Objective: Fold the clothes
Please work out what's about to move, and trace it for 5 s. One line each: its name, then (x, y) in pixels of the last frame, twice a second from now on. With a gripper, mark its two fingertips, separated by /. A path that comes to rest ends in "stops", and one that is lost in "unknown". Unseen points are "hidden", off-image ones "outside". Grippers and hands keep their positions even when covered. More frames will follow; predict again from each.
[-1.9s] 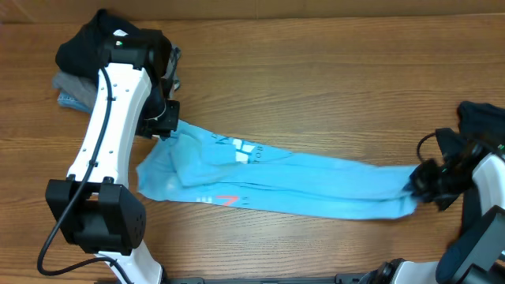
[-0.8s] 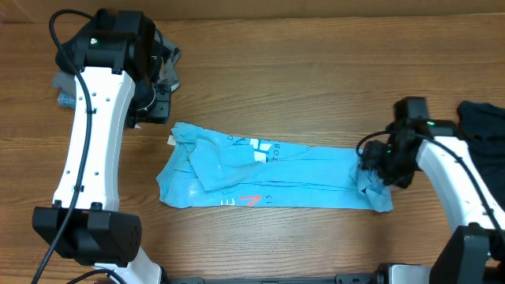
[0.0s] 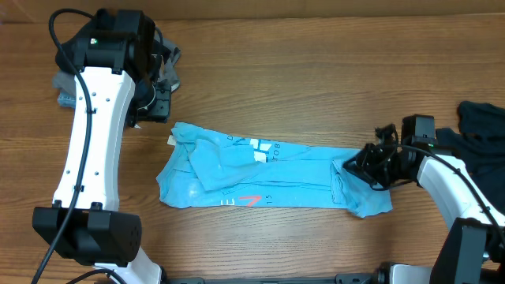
light blue T-shirt: (266, 172) (266, 172) (266, 172) (265, 172) (262, 172) (259, 171) (259, 171) (259, 171) (247, 168) (234, 165) (236, 165)
robot's left gripper: (144, 118)/(162, 119) (143, 118)/(163, 118) (143, 116)/(165, 116) (142, 116)/(165, 116) (143, 115)/(165, 115) (142, 115)/(165, 115) (147, 116)/(174, 116) (181, 155)/(211, 152) (195, 170)/(222, 170) (197, 188)/(198, 188) (207, 133)/(208, 133)
robot's right gripper: (344, 165)/(347, 168) (384, 162)/(404, 181) (372, 183)/(375, 187) (394, 168)/(395, 169) (345, 164)/(346, 165) (297, 172)/(305, 171) (291, 173)/(311, 169) (323, 153)/(350, 160) stops

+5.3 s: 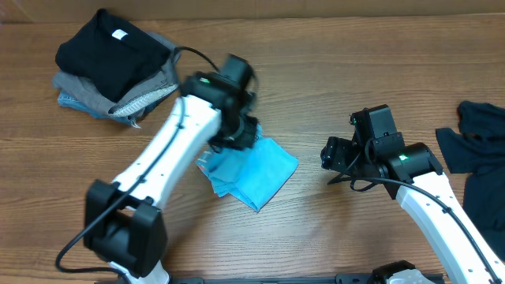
light blue T-shirt: (249, 167) (253, 171) (251, 169) (253, 169) (253, 165) (252, 164) (255, 168) (245, 144) (208, 67) (117, 50) (99, 58)
robot's left gripper: (246, 148)/(249, 149) (245, 162)/(265, 167) (220, 138)/(220, 138) (276, 173)/(276, 173) (209, 133)/(236, 136) (219, 158)/(245, 157) (234, 165)/(249, 163) (248, 165)/(249, 165) (203, 72)/(204, 71) (79, 53)/(96, 37) (63, 94)/(88, 68)
robot's right gripper: (323, 155)/(349, 162) (321, 152)/(348, 159) (319, 151)/(345, 157) (319, 152)/(345, 158) (318, 152)/(345, 158) (297, 164)/(311, 164) (288, 181)/(300, 181) (292, 185)/(301, 185) (295, 152)/(307, 152) (296, 155)/(308, 155) (299, 160)/(311, 160)

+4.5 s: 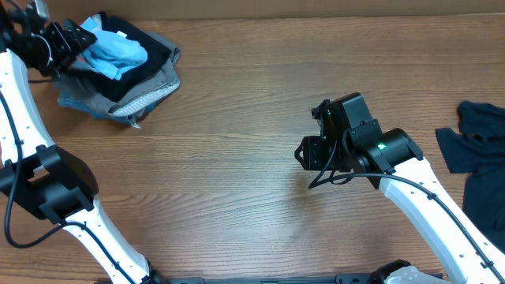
light blue T-shirt: (110, 49) (99, 58) stops
robot's left gripper: (78, 58)/(98, 39) (60, 95)/(86, 69) (61, 74)/(102, 60) (111, 105)/(169, 123) (121, 106)/(175, 118) (124, 103)/(178, 114) (124, 103)/(177, 114) (124, 103)/(177, 114) (124, 103)/(177, 114) (124, 103)/(177, 114) (122, 69)/(178, 84)
robot's right gripper: (297, 155)/(309, 155) (299, 160)/(311, 160) (315, 145)/(333, 144) (361, 115)/(416, 111) (359, 130)/(412, 124) (379, 93)/(438, 90) (360, 141)/(407, 134) (348, 166)/(389, 158) (345, 165)/(386, 156) stops

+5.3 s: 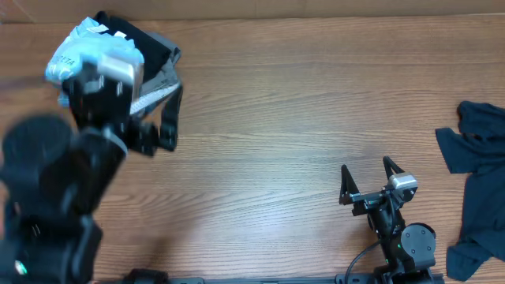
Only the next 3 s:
robot's left gripper: (118, 68)/(178, 89) (120, 142)/(174, 154) (143, 158)/(188, 167) (147, 163)/(190, 172) stops

